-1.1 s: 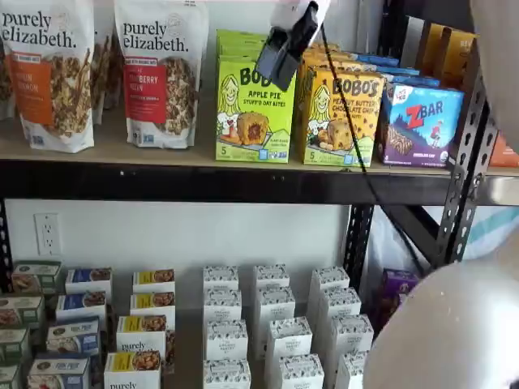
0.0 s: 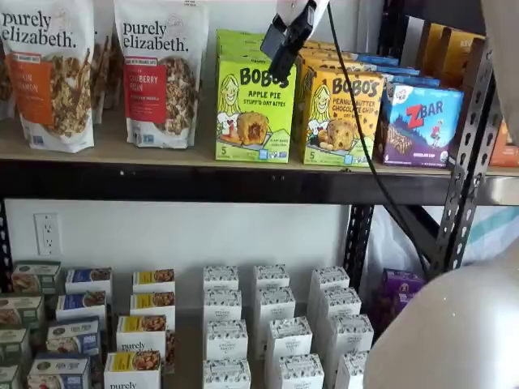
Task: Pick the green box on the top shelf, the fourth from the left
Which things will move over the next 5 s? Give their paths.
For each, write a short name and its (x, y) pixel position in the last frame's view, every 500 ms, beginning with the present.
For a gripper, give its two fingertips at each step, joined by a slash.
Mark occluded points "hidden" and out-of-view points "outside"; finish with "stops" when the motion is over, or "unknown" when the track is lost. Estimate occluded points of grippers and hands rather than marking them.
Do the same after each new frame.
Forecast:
robot gripper: (276, 79)/(264, 53) (275, 74)/(265, 49) (275, 69)/(266, 45) (278, 70)/(269, 47) (276, 78)/(267, 53) (277, 87)/(267, 62) (279, 93)/(268, 69) (280, 97)/(269, 73) (280, 98)/(270, 75) stops

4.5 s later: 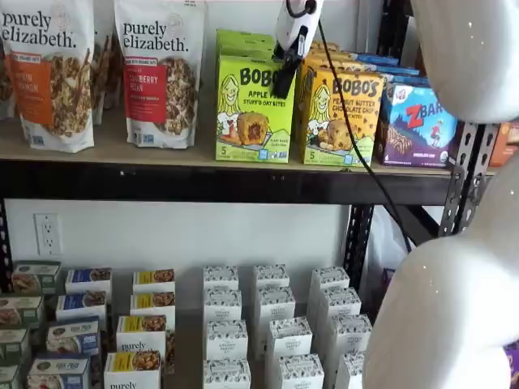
robot gripper: (279, 96)/(271, 77) (278, 96)/(271, 78) (278, 96)/(271, 80) (277, 96)/(272, 81) (277, 95)/(272, 81) (277, 93)/(272, 79) (281, 92)/(277, 78) (279, 90)/(274, 76) (277, 88)/(272, 75) (277, 84)/(272, 70) (284, 81)/(279, 67)

